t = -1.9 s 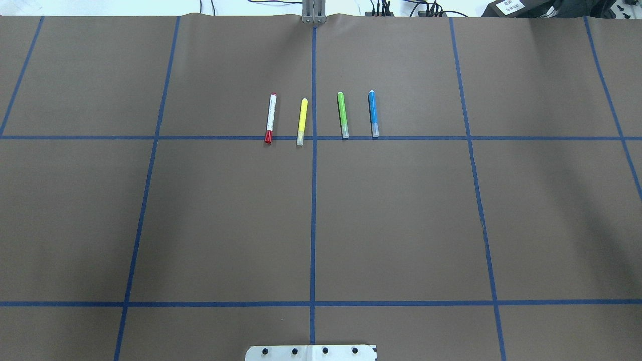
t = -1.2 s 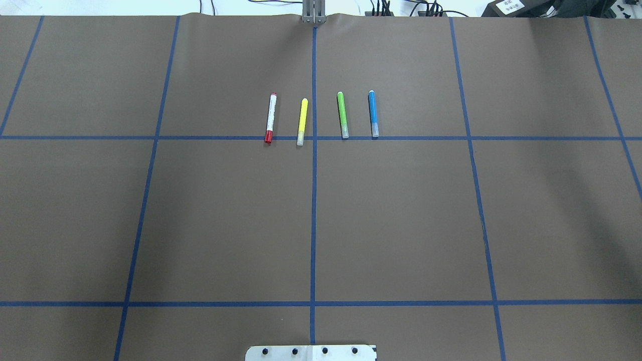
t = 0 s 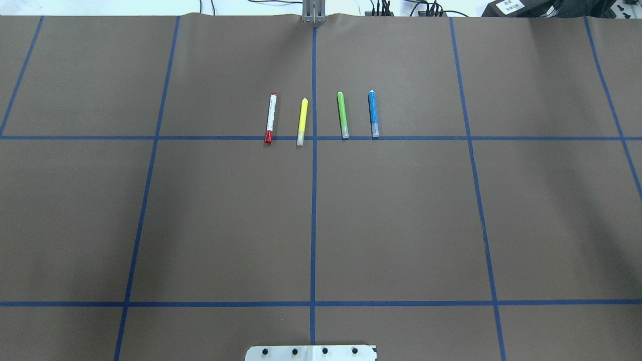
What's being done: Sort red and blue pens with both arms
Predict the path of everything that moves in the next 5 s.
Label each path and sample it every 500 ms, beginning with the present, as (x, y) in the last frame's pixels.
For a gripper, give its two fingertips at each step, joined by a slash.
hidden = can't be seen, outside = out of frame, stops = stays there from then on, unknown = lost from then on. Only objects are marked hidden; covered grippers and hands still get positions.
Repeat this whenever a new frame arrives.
robot's left gripper: outside outside outside/(35, 127) (107, 115)/(147, 119) (187, 110)/(226, 113) (236, 105)/(271, 109) (249, 104)/(279, 108) (252, 109)/(278, 114) (257, 114)/(280, 117) (262, 117)/(277, 119) (264, 119)/(277, 121)
robot's right gripper: outside outside outside (639, 148)/outside (638, 149)/outside (636, 151)/outside (636, 153)/outside stops

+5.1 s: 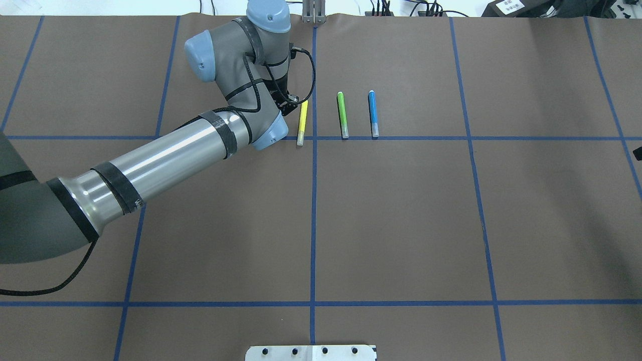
white marker with red cap: hidden (270, 99) (213, 105) (88, 120) hidden hidden hidden hidden hidden hidden hidden
robot's left gripper: (265, 120)/(275, 121) (267, 101)/(273, 102) (213, 104)/(219, 105) (88, 124)/(96, 124) outside outside outside outside outside outside outside
robot's right gripper: (638, 157)/outside (636, 153)/outside (626, 145)/outside (610, 142)/outside (603, 140)/(640, 137) stops

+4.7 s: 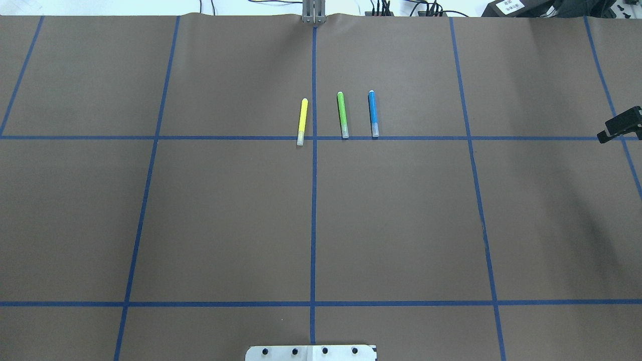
robot's left gripper: outside outside outside outside outside outside outside outside outside/(11, 96) stops
robot's right gripper: (601, 140)/(637, 137) (601, 140)/(638, 137) (601, 140)/(637, 137) (600, 141)/(637, 138) (599, 141)/(635, 138) (584, 142)/(621, 141) (530, 135)/(566, 137) (443, 121)/(479, 125) (389, 106)/(424, 109) (370, 95)/(403, 98) (373, 102)/(402, 106)

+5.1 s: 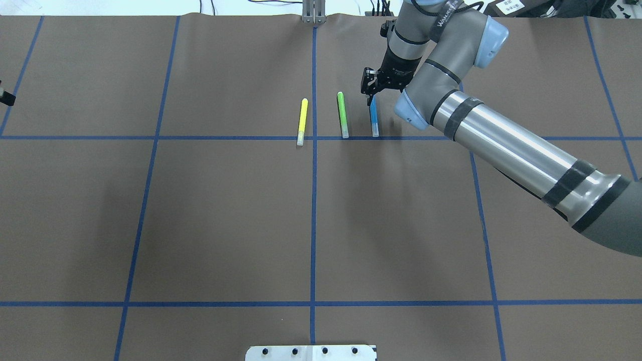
blue pen: (373, 114) (373, 114) (373, 114) (373, 114) (373, 114) (373, 114) (379, 111) (398, 101) (421, 92) (467, 93) (525, 104)
robot's right gripper: (371, 103)/(398, 107) (365, 105)/(391, 106) (368, 112)/(389, 113) (370, 117)/(381, 118) (369, 118)/(380, 118) (368, 120)/(379, 120) (371, 120)/(377, 120) (378, 105)/(384, 105) (414, 101)/(421, 101) (460, 102)/(467, 101) (516, 110)/(521, 108)

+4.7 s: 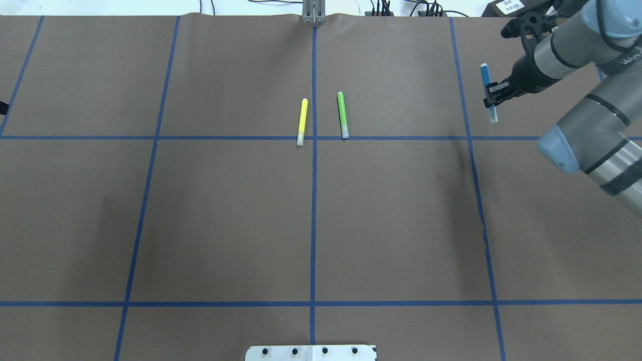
blue pen: (488, 93) (557, 113) (628, 139) hidden hidden hidden hidden hidden hidden hidden hidden
robot's right gripper: (486, 104)/(492, 102) (545, 117)/(550, 115) (625, 147)/(629, 145) outside outside outside outside outside outside outside outside

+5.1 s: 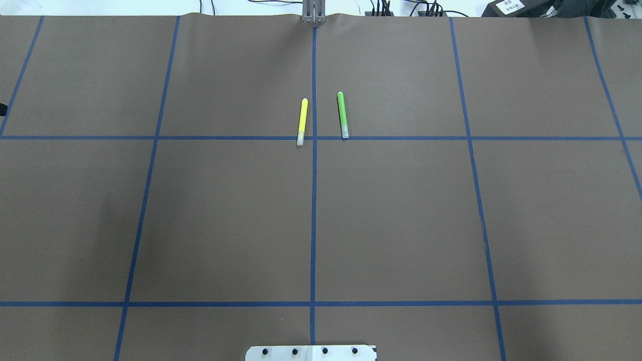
robot's left gripper: outside/(4, 112) outside/(4, 112) outside/(5, 112) outside/(4, 112) outside/(0, 115) outside outside outside outside stops

